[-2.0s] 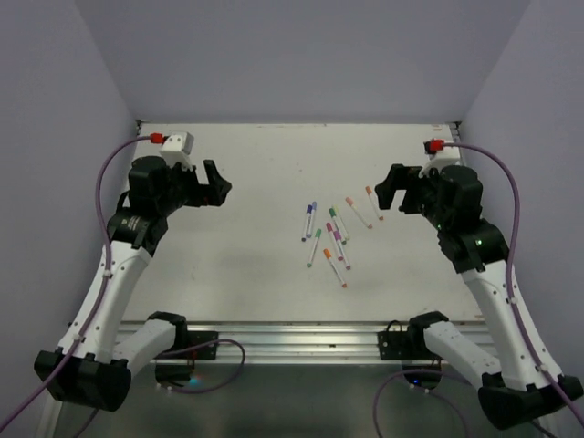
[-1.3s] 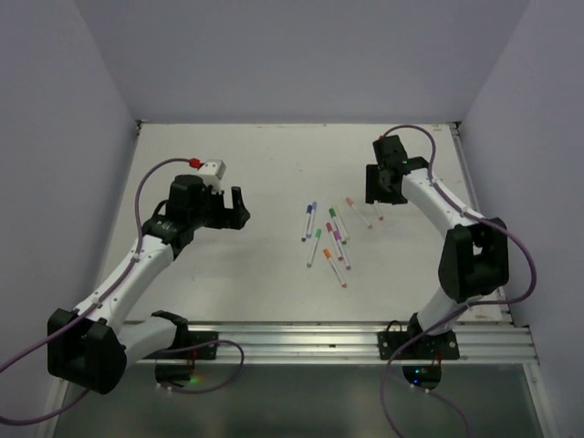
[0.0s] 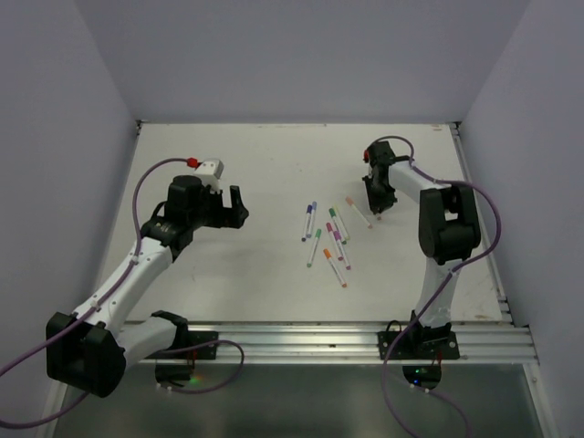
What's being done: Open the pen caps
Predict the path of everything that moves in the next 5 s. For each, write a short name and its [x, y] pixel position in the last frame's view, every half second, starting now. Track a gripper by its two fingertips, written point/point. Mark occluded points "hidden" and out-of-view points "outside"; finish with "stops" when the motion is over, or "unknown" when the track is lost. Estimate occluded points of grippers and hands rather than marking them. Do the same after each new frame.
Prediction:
white pen with orange end: [374, 204] [352, 203] [325, 202] [305, 203] [302, 208] stops
robot's left gripper: [219, 209]/[247, 213] [219, 209]/[248, 212] [228, 191]/[255, 191] [270, 176]/[291, 176] [289, 181]/[305, 180] [296, 181]/[301, 180] [294, 181]/[297, 181] stops
robot's right gripper: [376, 212]/[380, 211] [376, 210]/[379, 209] [333, 206]/[336, 205] [306, 216]/[308, 215] [302, 215]/[305, 214] [302, 216]/[305, 215] [301, 218]/[303, 216] [300, 217]/[306, 213] [294, 222]/[305, 215] [294, 216]/[299, 213] [296, 216]/[298, 215]

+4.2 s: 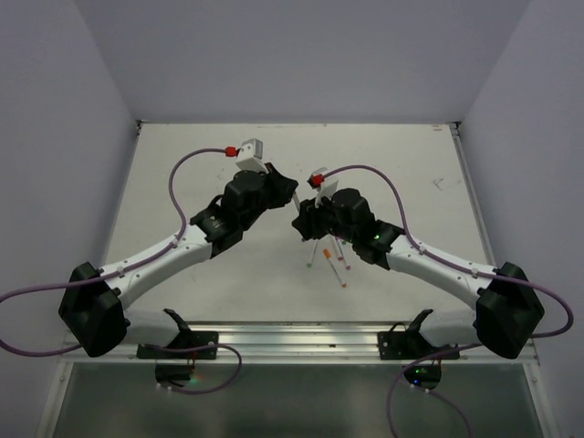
white pen with orange end: [299, 207] [300, 208] [300, 210] [300, 211] [302, 206] [303, 201] [306, 245] [286, 232] [272, 223] [261, 224] [250, 225]
orange pen cap: hidden hidden hidden [294, 192] [296, 186] [298, 180] [254, 110] hidden [235, 190] hidden hidden
robot's left gripper: [293, 182]/[296, 182] [293, 183]/[295, 182] [292, 186]/[295, 186] [293, 183]/[295, 182] [295, 176]/[298, 175] [297, 170]/[299, 170] [230, 72]/[232, 70] [221, 119]/[223, 117] [232, 177]/[234, 176] [239, 206]/[242, 205] [236, 207]/[246, 201]
robot's right gripper: [293, 222]/[303, 216] [295, 214]/[297, 213] [297, 219]/[299, 218] [296, 219]/[298, 218] [298, 214]/[300, 213] [299, 211]/[301, 210] [306, 267]/[308, 265] [292, 243]/[294, 241] [270, 228]/[273, 227] [260, 229]/[263, 228] [250, 225]/[255, 225]

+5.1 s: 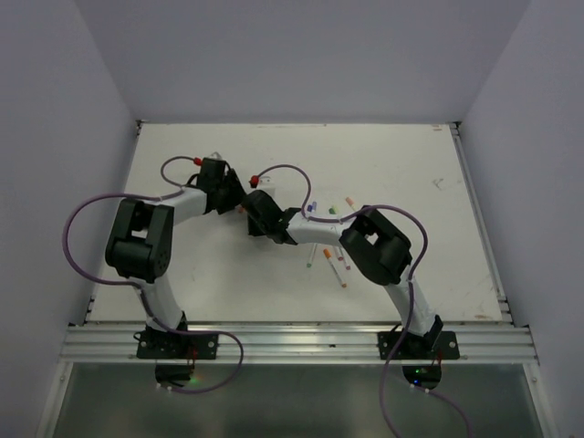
white pen with peach end: [360, 214] [360, 214] hidden [360, 214] [360, 214] [360, 214] [360, 214] [356, 209] [330, 206] [290, 205] [279, 206]
peach pen cap: [349, 201] [349, 201] hidden hidden hidden hidden hidden [349, 189] hidden hidden hidden
robot's left gripper: [234, 206]/[248, 199] [204, 183]/[230, 168] [183, 183]/[214, 174] [176, 198]/[209, 193] [175, 197]/[208, 192] [175, 198]/[208, 193] [176, 198]/[209, 194] [192, 198]/[223, 195] [217, 186]/[243, 181] [256, 185]/[279, 180] [269, 187]/[280, 184]
robot's right gripper: [250, 225]/[255, 225] [246, 225]/[258, 224] [272, 207]/[302, 196] [344, 200]/[373, 189] [355, 215]/[377, 206] [357, 223]/[373, 217] [359, 222]/[365, 219] [359, 221]/[361, 220] [325, 201]/[328, 200] [286, 211]/[289, 209] [279, 219]/[281, 217]

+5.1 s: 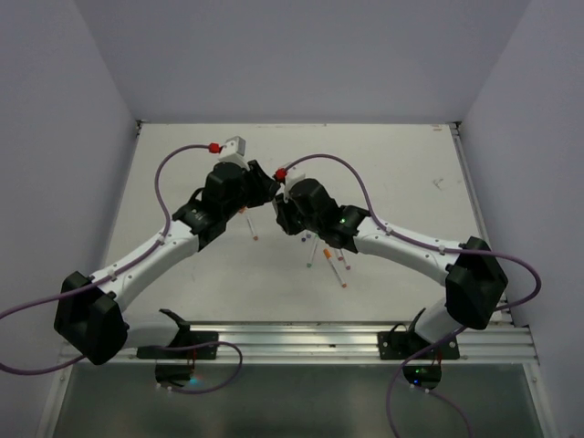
white pen with peach end: [278, 206] [277, 206] [277, 206] [278, 206] [279, 205] [278, 205] [279, 214] [285, 231] [286, 235] [270, 224] [258, 223]
peach pen cap: hidden hidden hidden hidden hidden hidden hidden [241, 134] [230, 120] hidden hidden
robot's left gripper: [270, 186]/[279, 184] [272, 186]/[277, 184] [274, 186]/[276, 185] [275, 185]/[278, 184] [275, 184]/[277, 183] [273, 183]/[275, 182] [267, 180]/[269, 179] [233, 109]/[236, 108] [223, 121]/[226, 119] [230, 155]/[233, 154] [227, 173]/[230, 172]
robot's right gripper: [279, 219]/[281, 217] [277, 217]/[280, 216] [273, 220]/[282, 215] [269, 221]/[281, 213] [276, 215]/[278, 214] [275, 216]/[278, 214] [273, 215]/[276, 214] [289, 251]/[291, 249] [288, 249]/[291, 247] [269, 231]/[272, 230] [266, 231]/[268, 230]

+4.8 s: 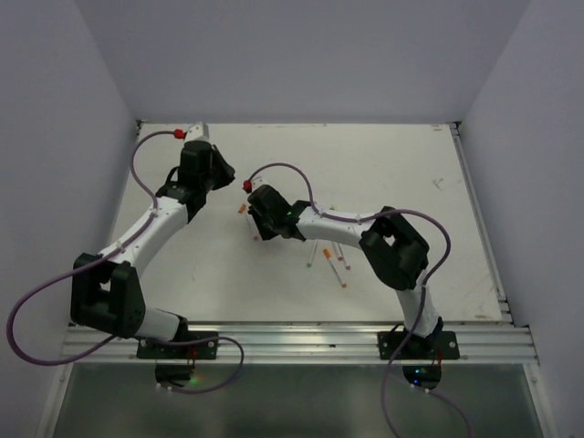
peach pen cap: hidden hidden hidden [245, 182] [251, 189] [265, 195] [289, 197] [306, 198] stops
robot's left gripper: [230, 171]/[232, 170] [226, 172]/[228, 171] [226, 173]/[229, 172] [243, 177]/[245, 176] [250, 189]/[253, 188] [245, 189]/[259, 184] [214, 141]/[243, 130] [184, 178]/[218, 174] [183, 183]/[217, 178] [185, 183]/[218, 179] [193, 184]/[225, 181]
robot's right gripper: [262, 231]/[265, 229] [266, 227]/[271, 225] [261, 229]/[277, 223] [285, 213]/[313, 203] [326, 223]/[356, 215] [341, 225]/[371, 220] [348, 225]/[376, 222] [346, 233]/[368, 230] [346, 230]/[362, 227] [344, 225]/[356, 223] [351, 226]/[354, 225]

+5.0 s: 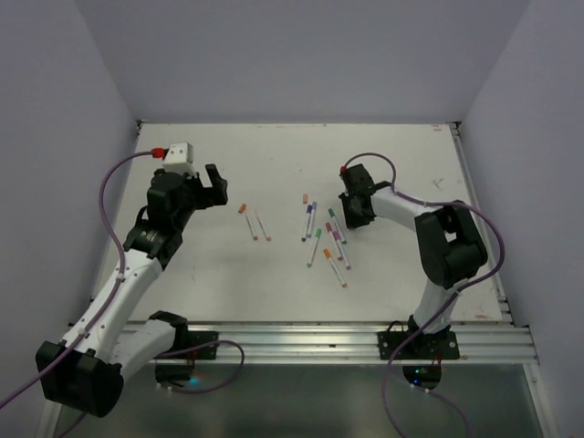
white pen with yellow end: [348, 215] [349, 210] [319, 201] [302, 206] [298, 206] [297, 206] [297, 206] [297, 206] [295, 205] [294, 201] [293, 198]
robot's left gripper: [193, 184]/[225, 181] [216, 190]/[244, 186] [259, 182]/[282, 177] [282, 187]/[300, 184] [291, 185]/[300, 183] [295, 181]/[298, 180] [295, 181]/[298, 181] [294, 183]/[297, 182] [291, 182]/[293, 181] [289, 174]/[292, 174] [289, 163]/[292, 162]
robot's right gripper: [351, 226]/[354, 225] [354, 214]/[357, 214] [320, 210]/[323, 209] [303, 216]/[306, 215] [300, 215]/[302, 214] [298, 213]/[301, 211] [292, 217]/[304, 212] [294, 212]/[296, 211] [292, 213]/[295, 211] [291, 210]/[293, 208] [292, 203]/[295, 202]

